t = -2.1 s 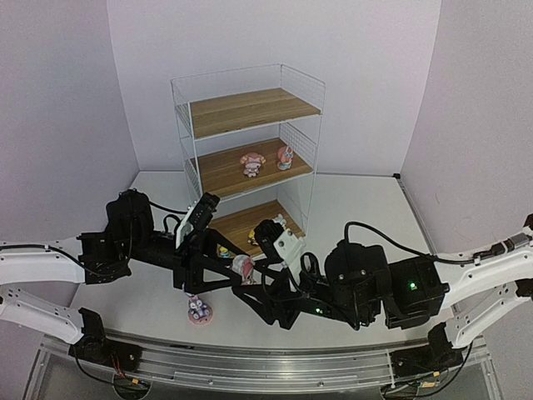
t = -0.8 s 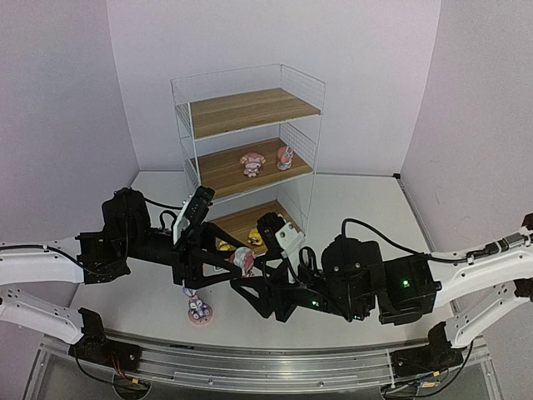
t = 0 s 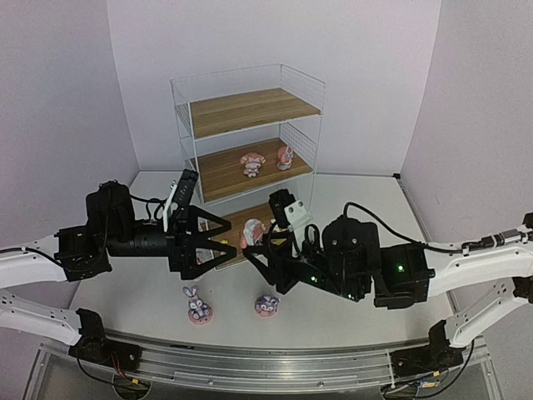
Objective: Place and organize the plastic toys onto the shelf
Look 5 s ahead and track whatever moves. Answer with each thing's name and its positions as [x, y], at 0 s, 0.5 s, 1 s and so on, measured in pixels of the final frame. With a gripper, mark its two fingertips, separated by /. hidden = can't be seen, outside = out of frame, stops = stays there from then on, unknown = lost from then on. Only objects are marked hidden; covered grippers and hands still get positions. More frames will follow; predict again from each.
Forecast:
pink hooded figurine: [253, 236] [236, 201] [222, 179] [216, 178] stops
robot's left gripper: [230, 225]/[235, 251] [156, 218]/[180, 214] [144, 227]/[169, 222] [141, 231]/[166, 227] [140, 232]/[165, 228] [140, 234]/[165, 230] [139, 235]/[165, 231] [139, 235]/[165, 231] [140, 235]/[165, 232] [140, 236]/[165, 232] [139, 245]/[165, 237]
robot's right gripper: [246, 248]/[260, 240] [228, 207]/[241, 200] [217, 192]/[230, 186] [214, 187]/[227, 181] [212, 189]/[225, 183] [210, 187]/[224, 181] [208, 186]/[225, 179] [206, 186]/[227, 178] [213, 192]/[237, 182] [247, 194]/[278, 181] [290, 242]/[320, 231]

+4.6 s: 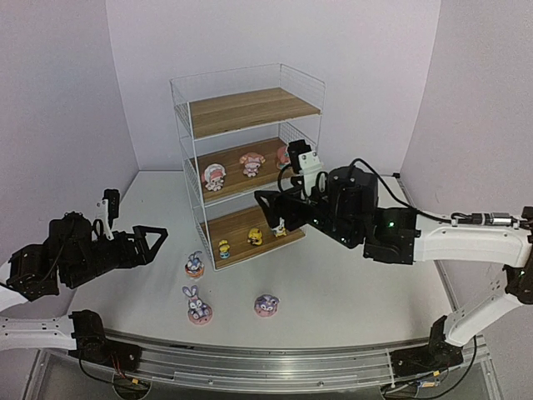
purple bunny with fork in pink donut: [266, 305] [266, 305] [266, 305] hidden hidden hidden hidden hidden [258, 288] [257, 290] [254, 286]
robot's left gripper: [139, 237]/[165, 232] [141, 251]/[167, 243] [144, 271]/[170, 261] [149, 274]/[174, 265] [151, 279]/[176, 270] [154, 279]/[179, 271] [155, 279]/[179, 271] [158, 278]/[182, 273] [229, 277]/[242, 294] [244, 279]/[251, 302] [248, 286]/[255, 309]
robot's right gripper: [258, 194]/[292, 181] [286, 256]/[315, 246] [266, 300]/[297, 294] [259, 305]/[286, 307] [261, 299]/[284, 302] [263, 295]/[282, 299] [269, 292]/[274, 293] [269, 284]/[273, 284] [266, 268]/[270, 268] [261, 273]/[264, 272] [259, 268]/[262, 267]

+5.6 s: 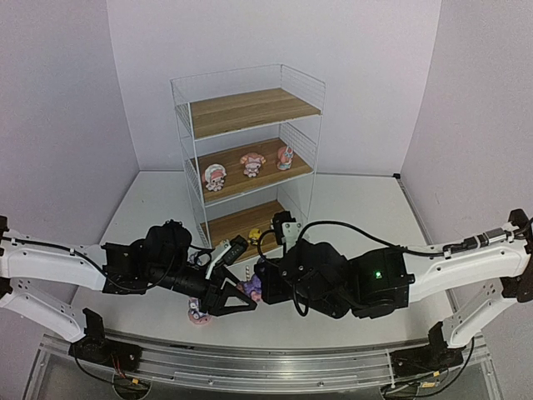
purple bunny with fork in pink donut: [253, 285] [255, 285] [252, 292] [250, 296] [249, 298] [253, 287] [280, 209] [302, 96] [290, 90] stops
robot's left gripper: [249, 293]/[254, 305] [256, 293]/[257, 307] [256, 302]/[249, 317] [255, 305]/[245, 321] [255, 308]/[245, 324] [255, 309]/[244, 327] [224, 246]/[235, 269] [172, 249]/[207, 248] [166, 251]/[201, 249] [165, 255]/[200, 253] [166, 255]/[200, 254]
robot's right gripper: [257, 267]/[260, 267] [242, 278]/[267, 268] [270, 306]/[282, 278] [248, 316]/[261, 288] [244, 306]/[253, 290] [243, 307]/[252, 293] [290, 216]/[306, 208] [284, 86]/[305, 83] [281, 87]/[299, 85] [281, 95]/[297, 92] [282, 94]/[298, 92]

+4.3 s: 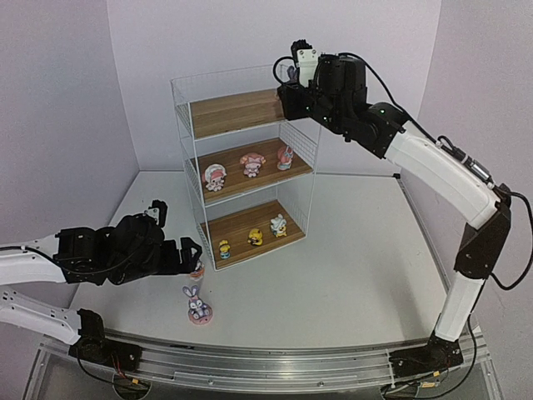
purple bunny sitting on pink base: [198, 307] [198, 307] [198, 307] [198, 307] [198, 307] [198, 307] [198, 307] [198, 307] [199, 307] [203, 307] [235, 305]
robot's left gripper: [165, 253]/[200, 251] [166, 255]/[200, 254] [166, 256]/[200, 254] [169, 256]/[203, 254] [171, 255]/[205, 253] [170, 259]/[203, 256] [172, 296]/[200, 294] [176, 305]/[200, 297] [188, 300]/[206, 294] [194, 302]/[205, 300] [238, 295]/[245, 300]
robot's right gripper: [281, 91]/[298, 88] [281, 94]/[297, 92] [280, 94]/[301, 92] [278, 94]/[303, 91] [276, 101]/[312, 97] [308, 106]/[345, 106] [319, 196]/[343, 194] [315, 234]/[340, 235] [313, 239]/[338, 240] [313, 242]/[339, 243] [298, 257]/[311, 255]

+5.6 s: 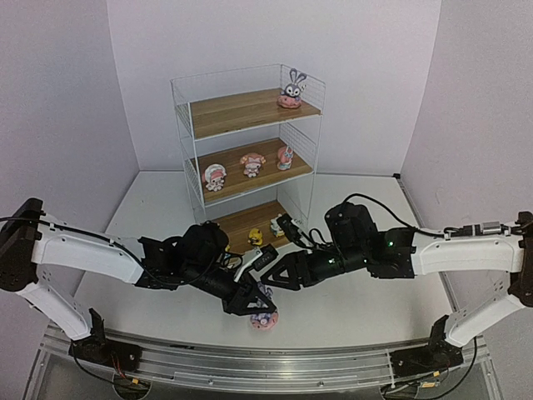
purple bunny sitting on pink base: [263, 308] [266, 307] [267, 307] [269, 306] [270, 304] [266, 303] [259, 302] [257, 291] [253, 270] [250, 262] [248, 257]
robot's left gripper: [269, 300]/[273, 308] [274, 298]/[278, 305] [273, 299]/[279, 305] [272, 298]/[278, 304] [264, 281]/[280, 296] [246, 297]/[245, 311] [254, 311]/[248, 317] [252, 311]/[250, 313] [250, 290]/[249, 291] [248, 277]/[249, 277] [245, 276]/[248, 276]
robot's right gripper: [263, 280]/[274, 277] [266, 282]/[277, 276] [270, 285]/[281, 278] [267, 288]/[273, 284] [271, 284]/[272, 283] [266, 281]/[266, 280] [254, 276]/[254, 275] [249, 269]/[250, 267] [242, 271]/[256, 242] [243, 257]/[266, 232] [236, 261]/[257, 243]

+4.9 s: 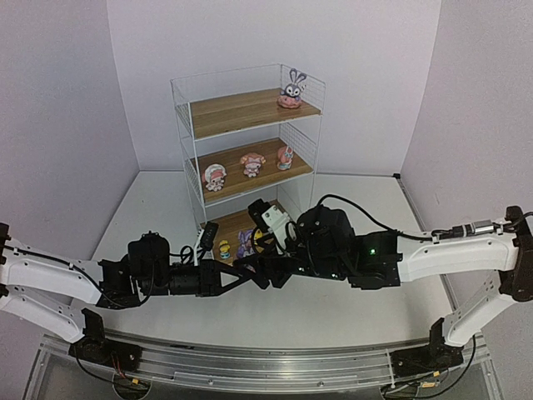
purple bunny sitting on pink base: [248, 257] [247, 256] [247, 255] [260, 203] [263, 148] [259, 126] [258, 116] [257, 105] [255, 98] stops
robot's left gripper: [245, 276]/[247, 276] [245, 276]/[247, 275] [243, 275]/[248, 273] [212, 266]/[231, 259] [165, 278]/[196, 266] [161, 276]/[191, 264] stops
robot's right gripper: [236, 263]/[258, 243] [236, 259]/[252, 245] [241, 255]/[251, 248] [258, 219]/[270, 213] [251, 143]/[265, 137] [256, 114]/[270, 110] [254, 105]/[267, 100] [252, 99]/[266, 94] [246, 104]/[264, 98] [244, 103]/[262, 97] [240, 105]/[265, 97]

